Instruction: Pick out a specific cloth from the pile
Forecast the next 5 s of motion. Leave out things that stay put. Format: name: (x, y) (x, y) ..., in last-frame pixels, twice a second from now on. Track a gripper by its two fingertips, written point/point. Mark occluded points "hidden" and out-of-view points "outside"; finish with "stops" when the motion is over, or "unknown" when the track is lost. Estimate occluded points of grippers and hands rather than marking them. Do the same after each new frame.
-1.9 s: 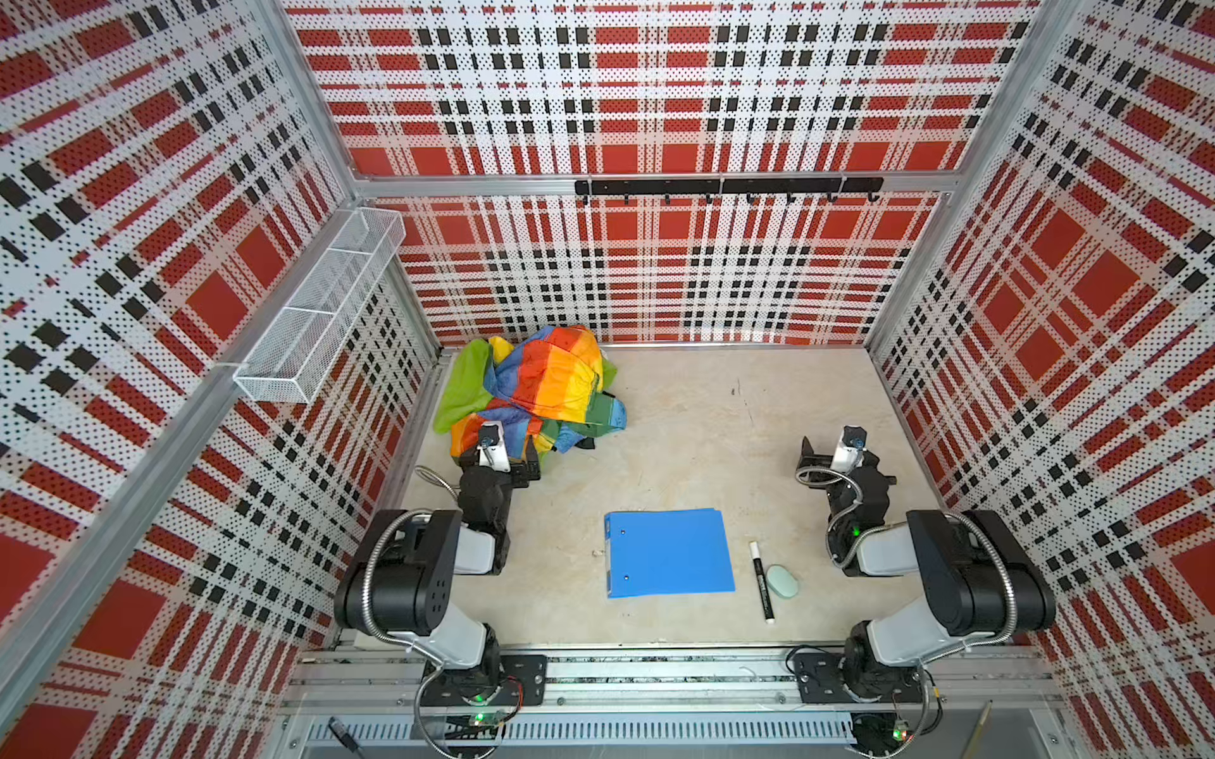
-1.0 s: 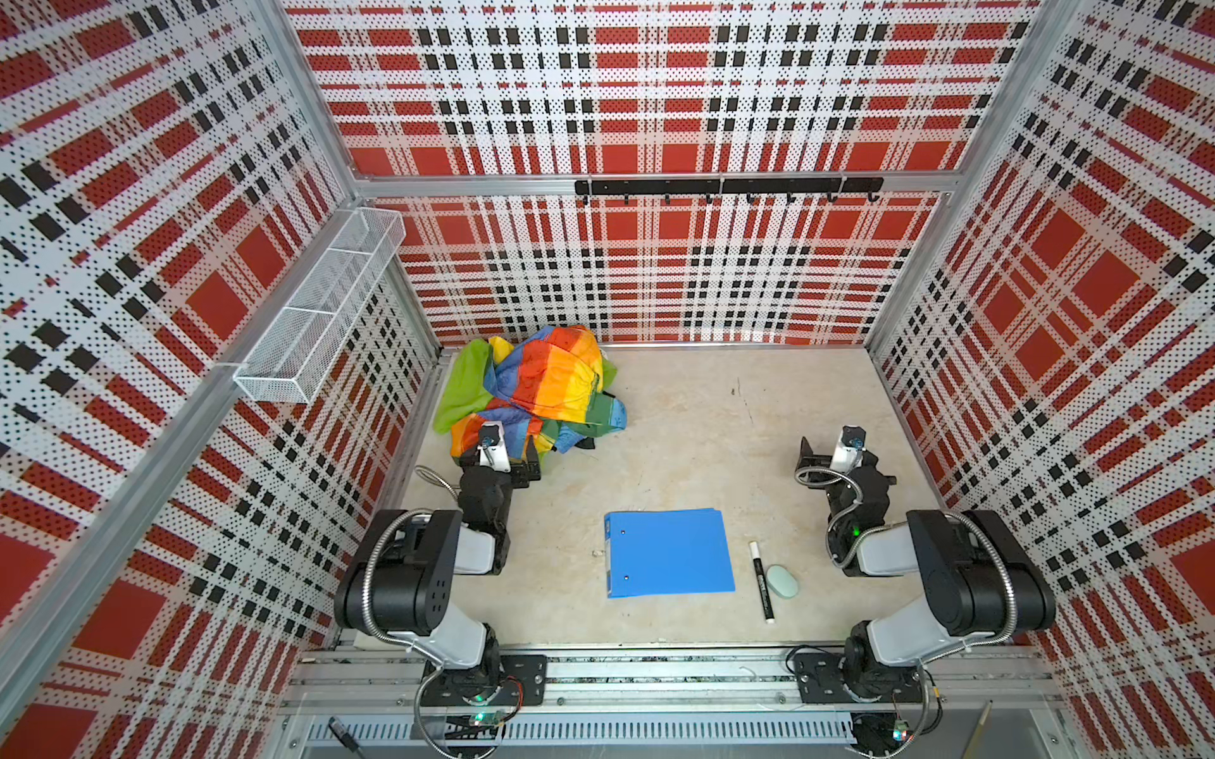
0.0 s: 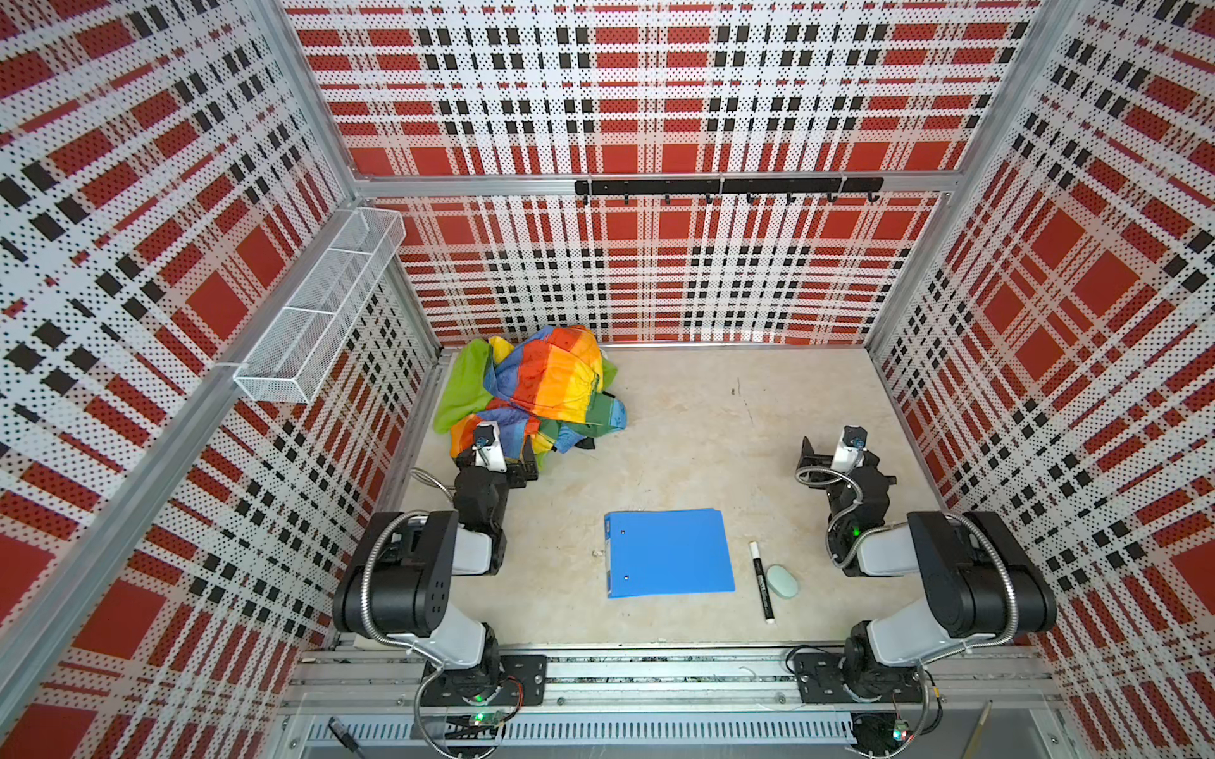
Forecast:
rainbow patchwork cloth: (543, 395) (543, 395) (543, 395) (543, 397) (546, 401) (538, 363) (560, 347) (568, 351) (571, 359) stops
left gripper: (465, 446)/(528, 438) (460, 423)/(522, 413) (514, 417)/(554, 426) (541, 409)/(566, 427) (553, 391)/(563, 400) (532, 311)/(538, 317) (555, 298)/(560, 304) (567, 318)/(573, 324) (573, 341)/(579, 347) (575, 363)/(591, 375) (571, 376)/(593, 390)
right gripper: (805, 436)/(868, 450) (808, 387)/(877, 398) (729, 391)/(788, 395) (701, 397)/(754, 398) (709, 403)/(760, 403) (710, 404)/(761, 404) (708, 409)/(760, 409) (707, 412)/(758, 412) stops

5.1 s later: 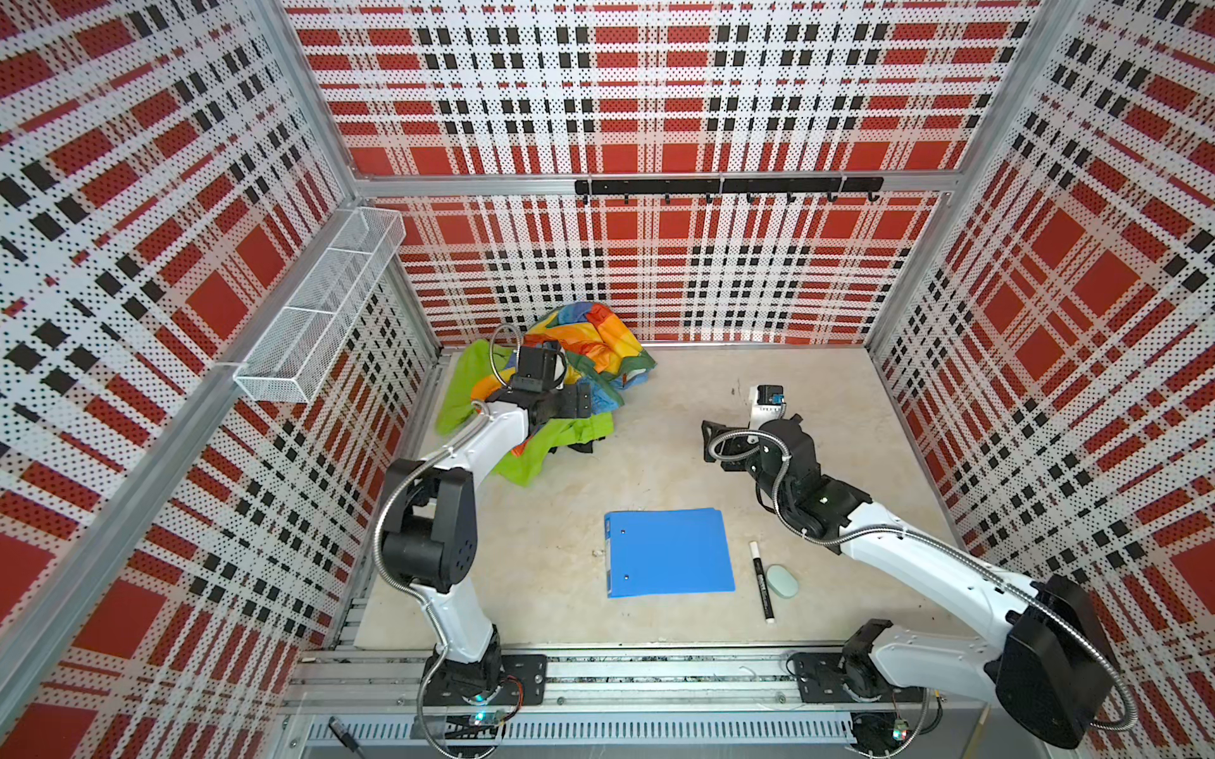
lime green cloth: (522, 412) (520, 412) (519, 389) (524, 384) (521, 394) (519, 398) (515, 398) stops
left gripper: (570, 379)/(592, 393) (562, 431)/(577, 440) (546, 356)/(554, 363) (546, 338)/(554, 345) (549, 366)/(563, 376) (542, 366)/(565, 376) (566, 397)/(590, 407) (593, 435)/(616, 446) (594, 438)/(607, 445) (585, 409)/(592, 415) (575, 369)/(581, 375)

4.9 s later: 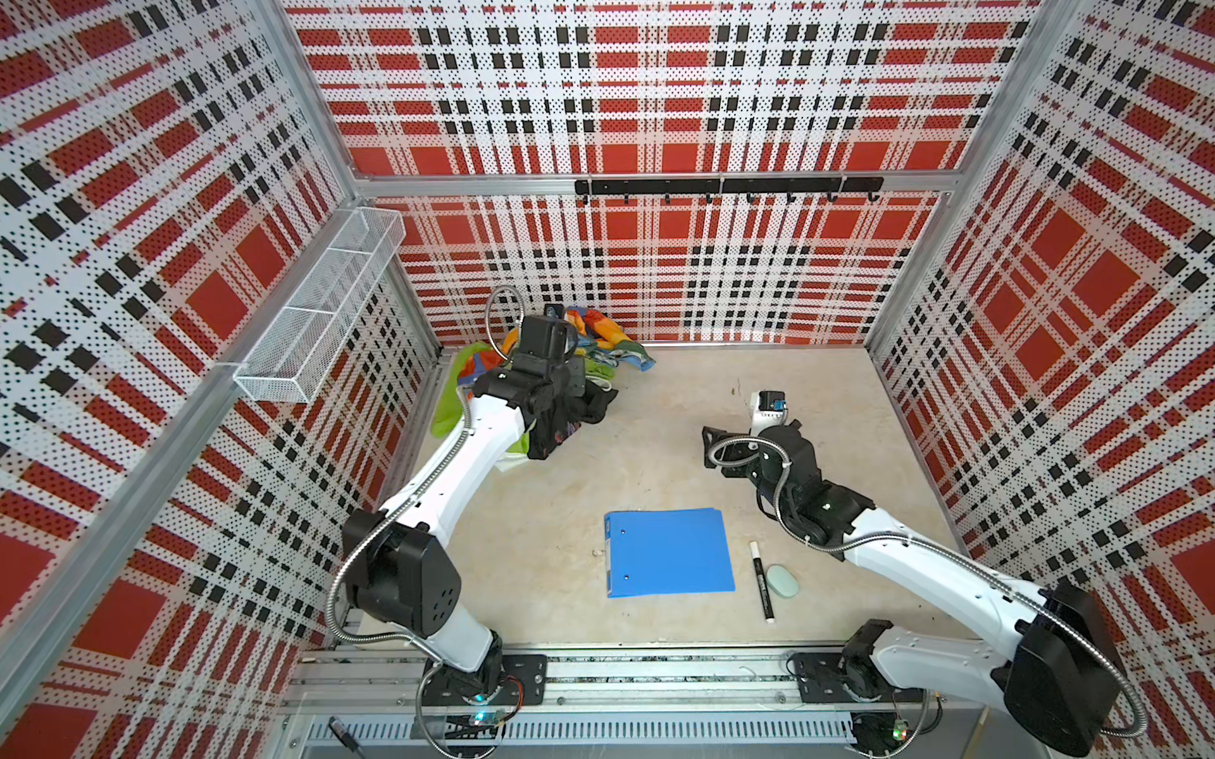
black printed T-shirt: (568, 408) (565, 393) (563, 378) (557, 352) (554, 338) (544, 332) (562, 355) (625, 323) (694, 347) (720, 365) (722, 371)
white cloth with drawstring: (524, 438) (528, 436) (531, 435) (531, 434) (530, 433) hidden hidden hidden (554, 427) stops
left gripper: (575, 376)/(581, 381) (574, 350)/(580, 356) (565, 317)/(571, 323) (546, 267)/(552, 273) (523, 208)/(529, 213) (493, 131)/(500, 139) (525, 114)/(533, 120) (630, 121)/(636, 127) (709, 146)/(714, 152) (748, 164)/(754, 170) (768, 191)/(773, 196)
right gripper: (704, 427)/(756, 425) (704, 427)/(755, 425) (703, 426)/(754, 425) (702, 426)/(754, 425) (702, 428)/(754, 426) (704, 427)/(755, 427) (710, 425)/(763, 428) (738, 431)/(791, 439) (757, 441)/(807, 452) (736, 448)/(777, 448) (736, 408)/(772, 404)

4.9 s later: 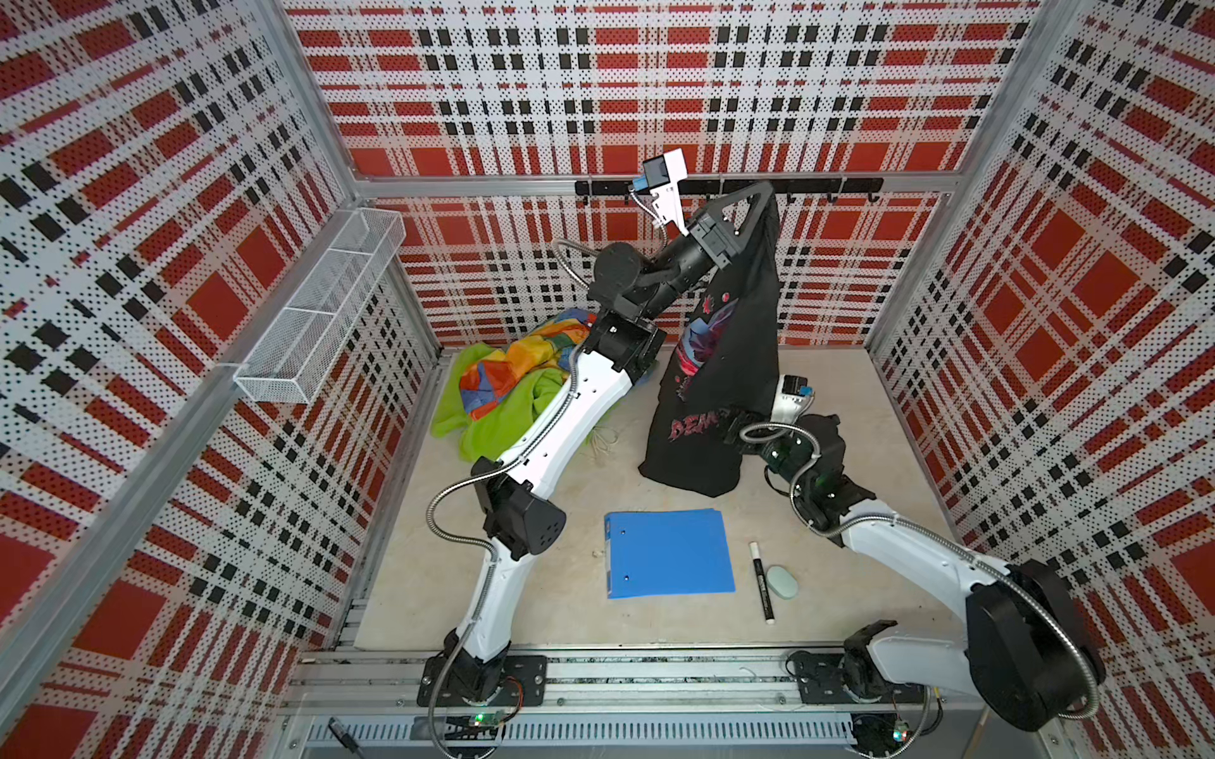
black printed T-shirt: (720, 368) (741, 388) (738, 420) (728, 442) (724, 451) (721, 452) (720, 452) (721, 453) (721, 458) (734, 455) (753, 435)
left gripper: (765, 180)/(771, 186) (785, 259)/(789, 264) (755, 326)/(759, 332) (721, 390)/(724, 397) (713, 435)/(713, 447) (699, 435)/(698, 458) (650, 428)/(673, 447) (607, 445)/(645, 455) (600, 460)/(635, 467) stops
right gripper: (731, 410)/(769, 406) (767, 397)/(796, 390) (776, 424)/(797, 412) (771, 455)/(786, 442) (772, 462)/(784, 446) (769, 459)/(781, 438) (749, 454)/(760, 432) (705, 455)/(718, 441) (688, 467)/(700, 460) (711, 465)/(720, 460) (734, 441)/(742, 438)

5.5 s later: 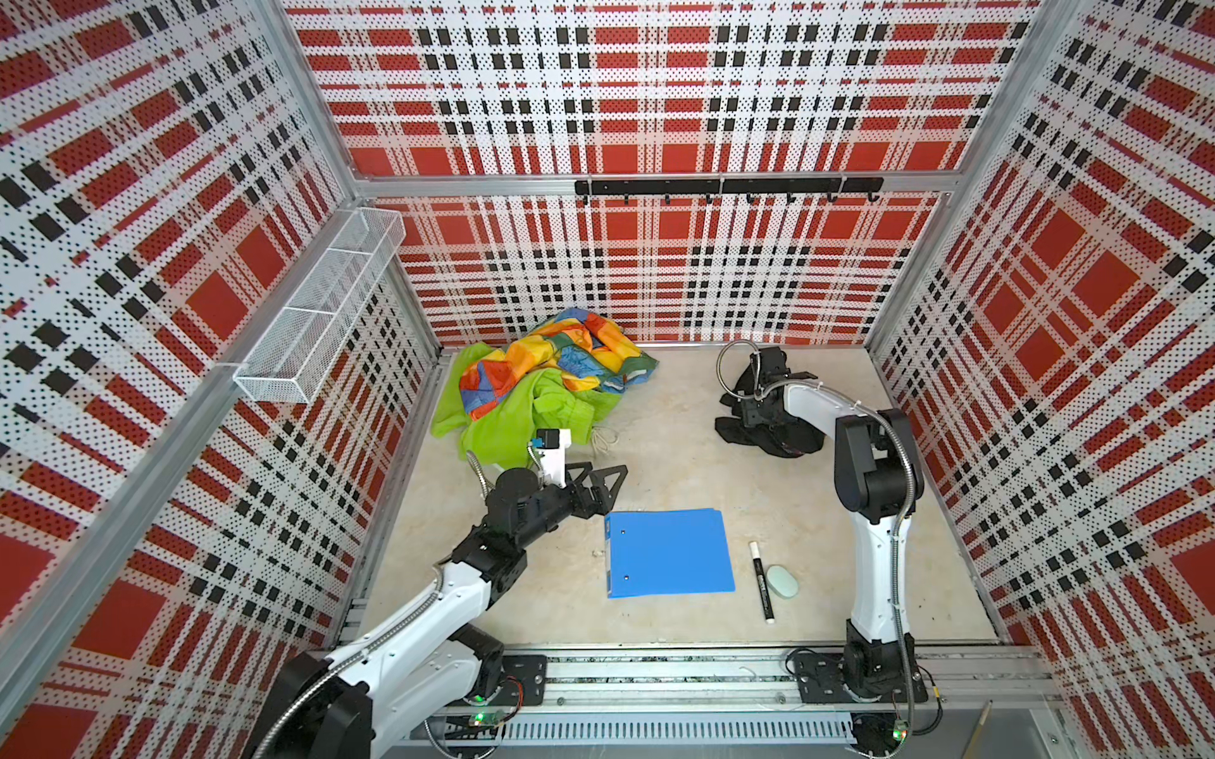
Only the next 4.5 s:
left gripper: (592, 463)/(628, 467) (593, 464)/(630, 467) (592, 461)/(628, 465) (587, 461)/(624, 464) (570, 454)/(611, 455) (510, 446)/(562, 443) (471, 450)/(530, 445) stops
right gripper: (752, 414)/(759, 410) (771, 407)/(787, 406) (785, 402)/(798, 402) (780, 405)/(795, 406) (784, 408)/(811, 411) (794, 423)/(835, 424) (797, 438)/(845, 438) (796, 442)/(845, 442) (791, 451)/(855, 451) (795, 456)/(867, 455)

